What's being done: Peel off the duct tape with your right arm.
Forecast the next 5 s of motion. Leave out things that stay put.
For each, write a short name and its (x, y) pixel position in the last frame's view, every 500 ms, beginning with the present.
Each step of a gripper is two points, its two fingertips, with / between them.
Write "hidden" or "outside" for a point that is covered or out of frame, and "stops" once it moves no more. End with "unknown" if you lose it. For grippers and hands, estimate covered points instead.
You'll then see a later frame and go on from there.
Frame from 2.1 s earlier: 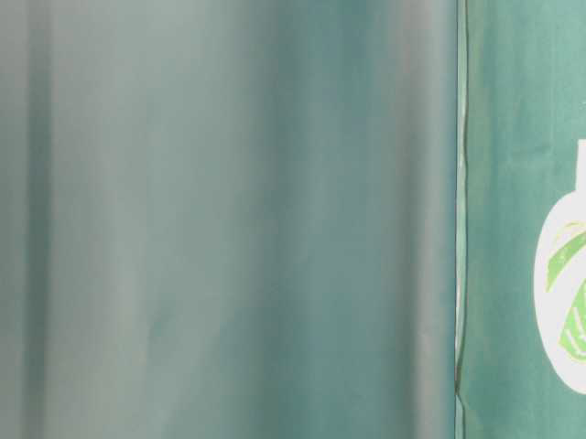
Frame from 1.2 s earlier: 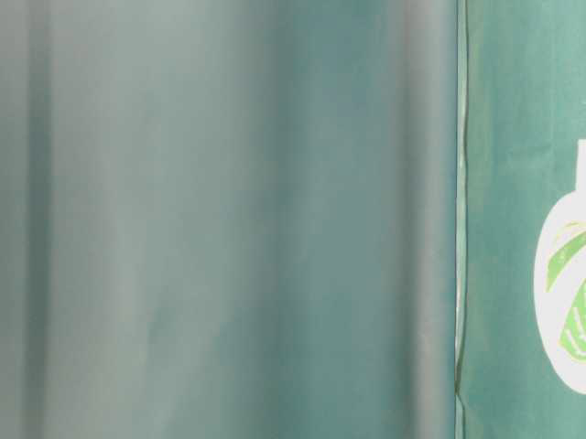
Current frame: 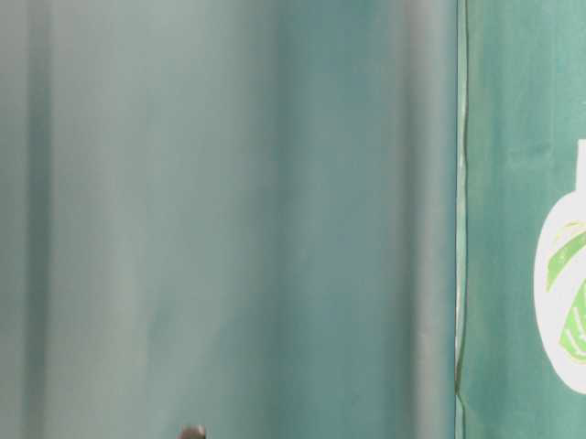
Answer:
white duct tape roll: (566, 285) (566, 285) (566, 285) (566, 285) (566, 285) (566, 285) (566, 285) (566, 285) (561, 283) (550, 277) (538, 272)
left gripper: (198, 428)/(174, 437) (212, 338)/(187, 363) (281, 333)/(279, 367) (364, 329)/(384, 368) (432, 321)/(468, 357) (520, 303)/(574, 332) (584, 296)/(584, 332) (584, 303)/(584, 336) (584, 302)/(584, 329) (581, 291)/(584, 308) (577, 281)/(584, 287)

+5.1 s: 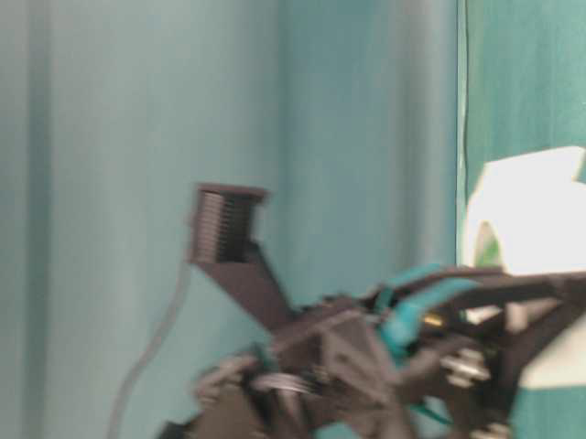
white duct tape roll: (537, 271) (384, 239) (300, 226) (291, 216) (295, 216) stops
left gripper: (577, 279)/(584, 284) (397, 244)/(425, 244) (313, 232)/(337, 234) (304, 223)/(327, 224) (309, 222)/(331, 223) stops
right gripper: outside outside outside outside (278, 44)/(263, 74) (283, 87)/(263, 95) (287, 123)/(265, 113) (287, 125)/(279, 120) (288, 124)/(283, 120) stops

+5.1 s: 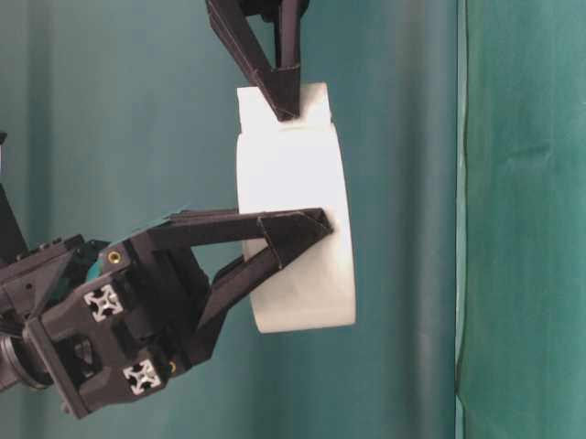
white duct tape roll: (295, 214) (299, 212) (302, 211) (299, 212) (283, 211) (258, 145) (209, 83) (171, 46) (141, 59) (118, 92) (125, 105)
left gripper: (309, 222)/(331, 222) (314, 220)/(337, 220) (318, 217)/(341, 218) (315, 214)/(339, 214) (299, 207)/(325, 209) (277, 159)/(310, 165) (224, 92)/(260, 93) (163, 31)/(200, 28) (79, 11)/(114, 6) (8, 27)/(26, 18) (0, 33)/(1, 25)
right gripper: (289, 119)/(286, 116) (291, 119)/(287, 117) (292, 120)/(288, 117) (291, 120)/(287, 117) (287, 125)/(283, 122) (300, 154)/(296, 151) (322, 179)/(318, 177) (341, 195)/(337, 192) (347, 199)/(343, 196) (359, 204)/(355, 202) (376, 209)/(372, 206)

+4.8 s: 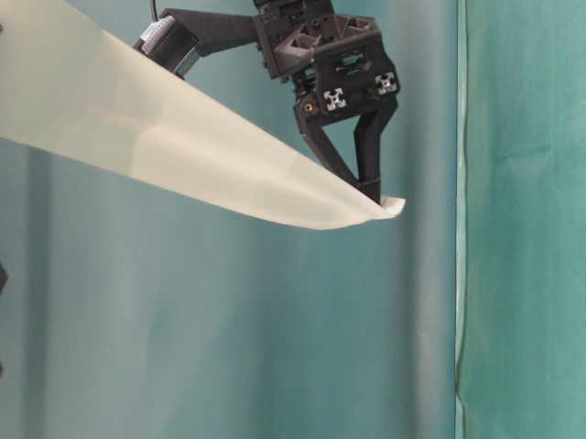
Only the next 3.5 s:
white duct tape roll: (124, 105) (126, 105) (122, 121) (157, 154) (192, 187) (363, 255) (430, 305) (446, 327)
left gripper: (0, 32)/(0, 25) (0, 34)/(2, 27) (21, 98)/(56, 91) (120, 188)/(163, 187) (218, 278)/(269, 283) (374, 319)/(428, 351) (430, 357)/(480, 398) (444, 373)/(492, 420)
right gripper: (375, 209)/(371, 206) (378, 209)/(374, 206) (386, 207)/(382, 205) (389, 205)/(385, 203) (392, 203)/(388, 200) (399, 196)/(396, 193) (404, 194)/(400, 191) (411, 191)/(407, 188)

